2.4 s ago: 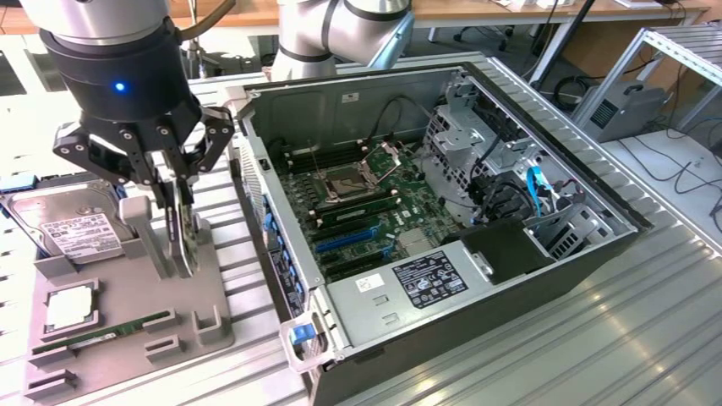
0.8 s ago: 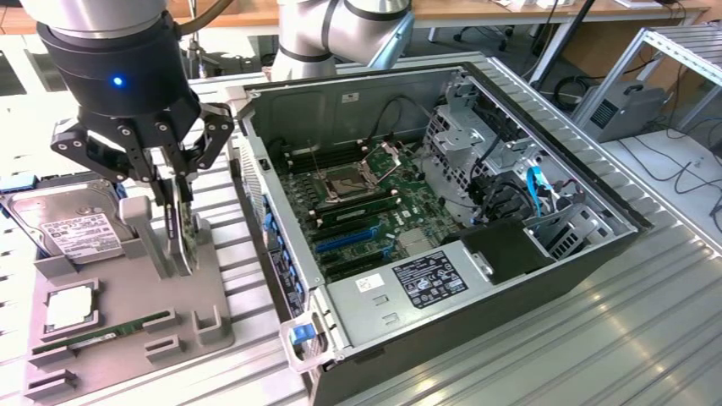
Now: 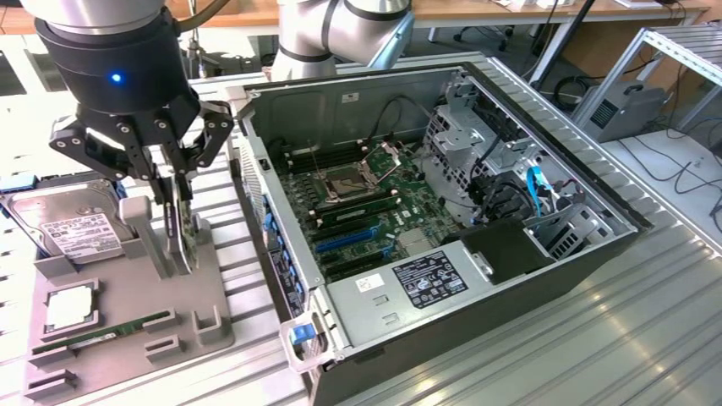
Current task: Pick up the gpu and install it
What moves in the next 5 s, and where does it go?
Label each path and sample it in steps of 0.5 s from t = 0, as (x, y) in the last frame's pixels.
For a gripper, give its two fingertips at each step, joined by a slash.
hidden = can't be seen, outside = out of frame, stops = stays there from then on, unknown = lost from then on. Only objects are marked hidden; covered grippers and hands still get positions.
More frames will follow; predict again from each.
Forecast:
graphics card: (178, 217) (178, 215) (178, 213) (177, 212) (176, 210) (176, 209) (176, 207) (175, 205) stops

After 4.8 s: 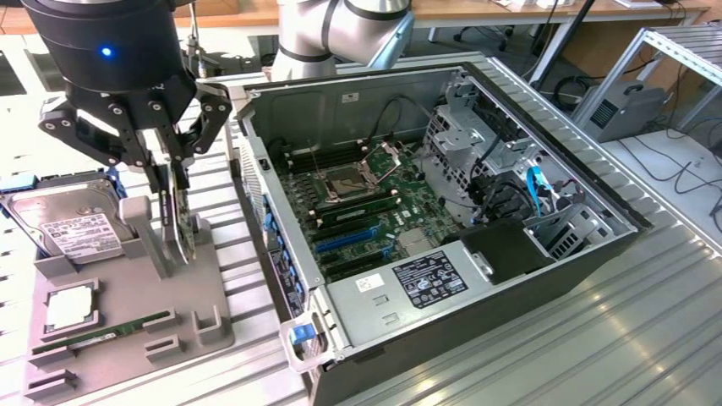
graphics card: (174, 202) (173, 200) (173, 199) (173, 197) (172, 196) (171, 194) (171, 192) (170, 190) stops
gripper: (182, 181)/(162, 184) (181, 180)/(162, 183) (181, 179)/(161, 182) (180, 177)/(160, 180) (180, 176)/(160, 179) (179, 174)/(159, 177) (179, 172)/(158, 175) (178, 170)/(158, 173) stops

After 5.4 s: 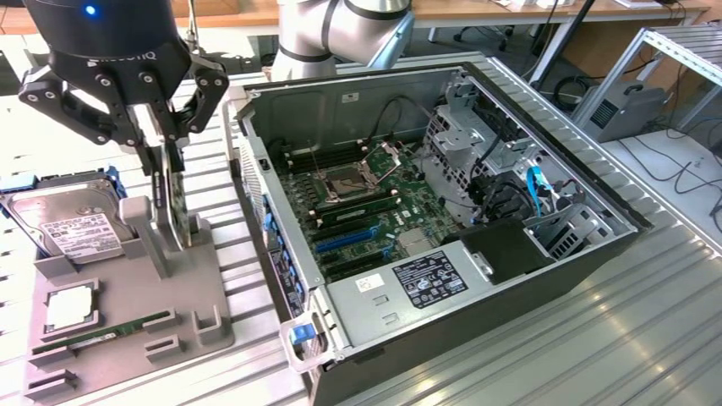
graphics card: (168, 184) (167, 183) (167, 181) (166, 180) (166, 178) (165, 177) (165, 175) (164, 174) (163, 172) stops
gripper: (176, 164)/(156, 167) (176, 162)/(155, 165) (175, 161)/(154, 164) (175, 159)/(154, 162) (174, 158)/(153, 161) (174, 156)/(152, 159) (173, 154)/(152, 157) (173, 153)/(151, 156) (172, 151)/(150, 154) stops

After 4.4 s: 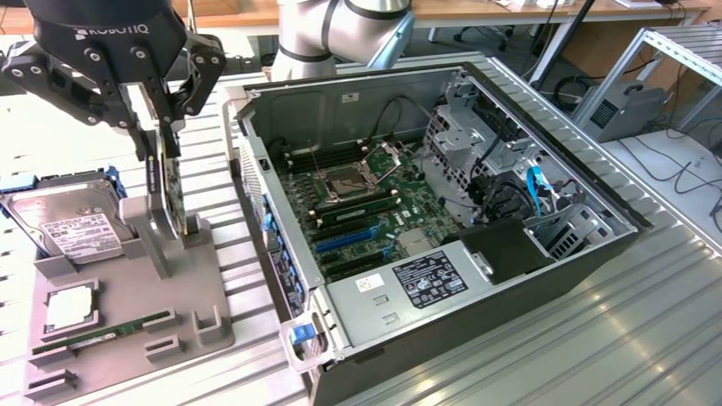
graphics card: (162, 170) (162, 168) (161, 166) (160, 163) (159, 162) (159, 160) (158, 157) (157, 154) stops
gripper: (172, 149)/(150, 152) (171, 147)/(149, 150) (171, 145)/(148, 148) (170, 144)/(148, 147) (169, 142)/(147, 145) (169, 140)/(146, 143) (168, 138)/(145, 140) (167, 135)/(144, 138) stops

